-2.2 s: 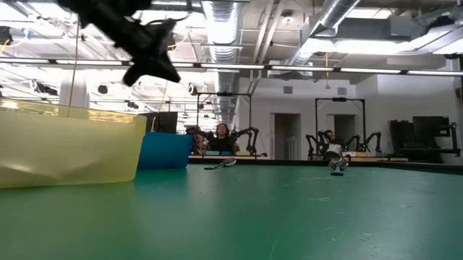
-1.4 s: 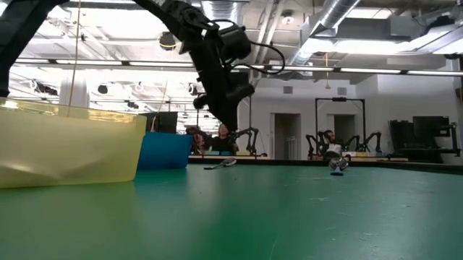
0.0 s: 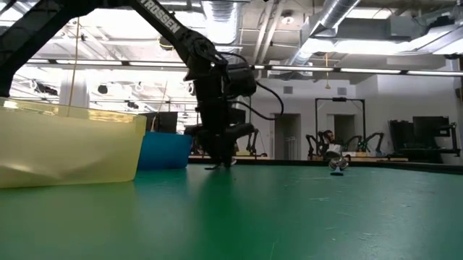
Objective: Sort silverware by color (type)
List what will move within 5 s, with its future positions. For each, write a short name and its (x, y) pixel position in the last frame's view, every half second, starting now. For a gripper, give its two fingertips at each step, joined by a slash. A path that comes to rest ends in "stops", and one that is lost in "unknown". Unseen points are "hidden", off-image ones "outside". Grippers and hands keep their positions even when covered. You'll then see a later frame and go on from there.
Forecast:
metal spoon with dark handle: (221, 164) (225, 162) (232, 128) (242, 64) hidden hidden hidden hidden hidden hidden hidden
robot's left gripper: (217, 167)/(225, 168) (222, 169)/(222, 169) (240, 144)/(240, 144) (246, 38)/(246, 38) outside outside outside outside outside outside outside

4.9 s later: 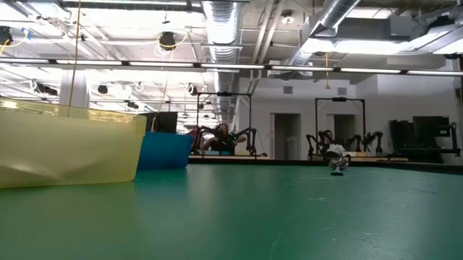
metal spoon with dark handle: hidden hidden (130, 2) (142, 26) (150, 64) (139, 99) (135, 119) (137, 127) hidden hidden hidden
robot's right gripper: outside outside outside outside (173, 35)/(173, 35) (147, 79)/(147, 79) (140, 101)/(140, 101) (143, 109)/(144, 109) (142, 114)/(145, 116) (153, 79)/(155, 81) (254, 53)/(255, 55)

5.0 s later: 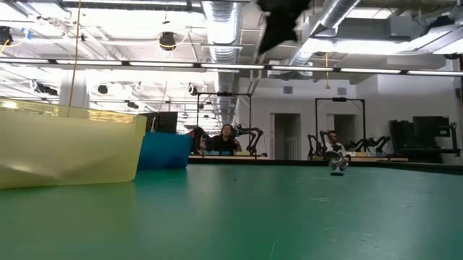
metal spoon with blue handle: (338, 166) (338, 166) (338, 166) (338, 166) (340, 167) (344, 169) (345, 170) (337, 152) (328, 118) (333, 77) hidden
robot's right gripper: (254, 53)/(255, 55) (327, 99)/(332, 100) (333, 146)/(349, 146) (328, 146)/(347, 146) (332, 167)/(349, 166) (337, 181)/(349, 180) (342, 179)/(343, 179) (324, 158)/(324, 158) (314, 121)/(314, 121) (320, 68)/(320, 68) outside

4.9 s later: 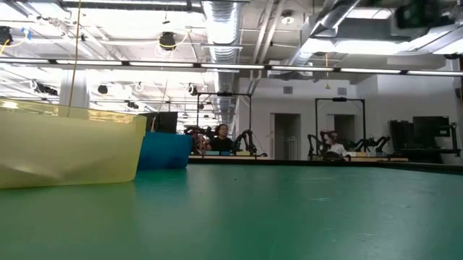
robot's right gripper: (363, 2)/(363, 3) outside outside outside outside outside outside outside outside outside outside

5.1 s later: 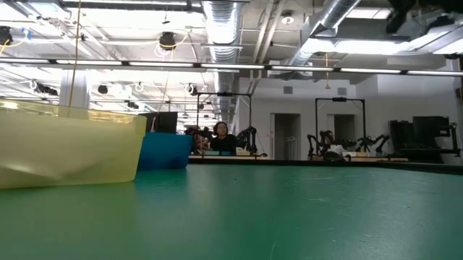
robot's left gripper: outside outside outside outside outside (80, 35)/(66, 26) (10, 3)/outside (25, 10)/outside (38, 18)/(12, 8) (40, 20)/(14, 9) (42, 21)/(17, 10)
robot's right gripper: outside (372, 15)/(363, 32) (365, 34)/(358, 50) (361, 61)/(356, 74) (360, 74)/(356, 85) stops

